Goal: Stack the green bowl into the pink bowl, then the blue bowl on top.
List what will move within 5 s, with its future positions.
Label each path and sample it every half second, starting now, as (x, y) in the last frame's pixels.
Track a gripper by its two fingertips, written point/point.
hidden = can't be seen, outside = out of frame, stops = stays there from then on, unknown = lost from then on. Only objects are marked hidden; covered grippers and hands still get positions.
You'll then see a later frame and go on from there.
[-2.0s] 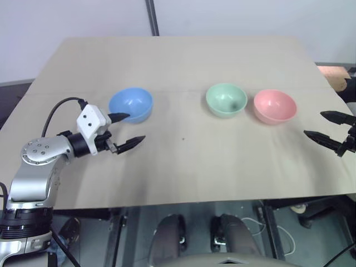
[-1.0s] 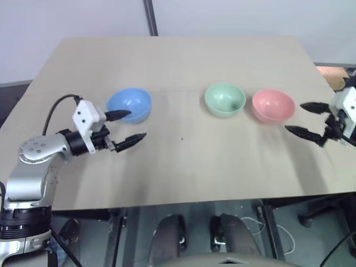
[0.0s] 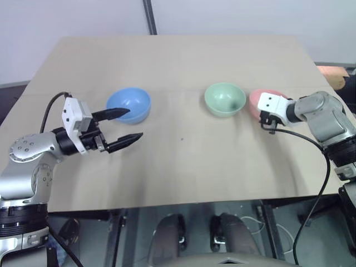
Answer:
pink bowl: (270, 106) (225, 110) (190, 116) (190, 132) (193, 132) stops
green bowl: (226, 100) (226, 100) (226, 100) (226, 100) (226, 100) (226, 100) (226, 100) (222, 99) (223, 96) (196, 98) (191, 120)
left gripper: (130, 110)/(144, 133) (131, 111)/(143, 135) (137, 110)/(148, 134) (136, 109)/(147, 133) (135, 111)/(146, 134) (126, 115)/(138, 136) (128, 112)/(139, 134) (125, 113)/(137, 135) (123, 108)/(135, 131) (122, 101)/(134, 125) (122, 90)/(133, 114)
right gripper: (264, 111)/(260, 121) (229, 126)/(223, 136) (196, 130)/(191, 140) (191, 128)/(195, 151) (228, 113)/(224, 143) (276, 105)/(262, 127) (246, 96)/(236, 119) (228, 100)/(222, 119) (224, 105)/(220, 116) (204, 112)/(200, 121) (196, 129)/(192, 138)

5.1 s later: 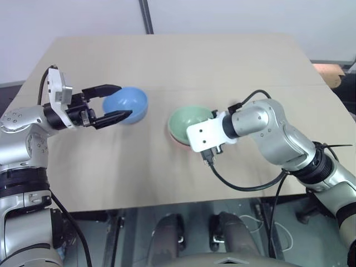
blue bowl: (130, 105) (130, 105) (130, 105) (130, 105) (131, 107) (130, 107) (129, 106) (128, 105) (153, 97) (177, 88) (190, 115)
left gripper: (122, 88)/(133, 111) (122, 97)/(132, 119) (112, 102)/(127, 121) (116, 93)/(130, 115) (135, 102)/(141, 125) (135, 106)/(139, 126) (134, 111)/(138, 127) (132, 116)/(135, 125) (153, 112)/(156, 120) (173, 107)/(177, 115) (188, 118)/(182, 136)
right gripper: (196, 132)/(192, 142) (213, 102)/(211, 122) (271, 93)/(263, 108) (282, 95)/(272, 109) (284, 94)/(274, 108) stops

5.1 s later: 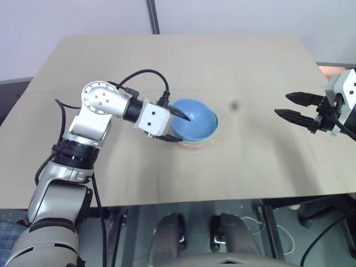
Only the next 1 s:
left gripper: (191, 121)/(183, 140) (163, 111)/(164, 131) (126, 101)/(139, 117)
right gripper: (285, 96)/(274, 110) (289, 99)/(278, 114) (294, 105)/(283, 118)

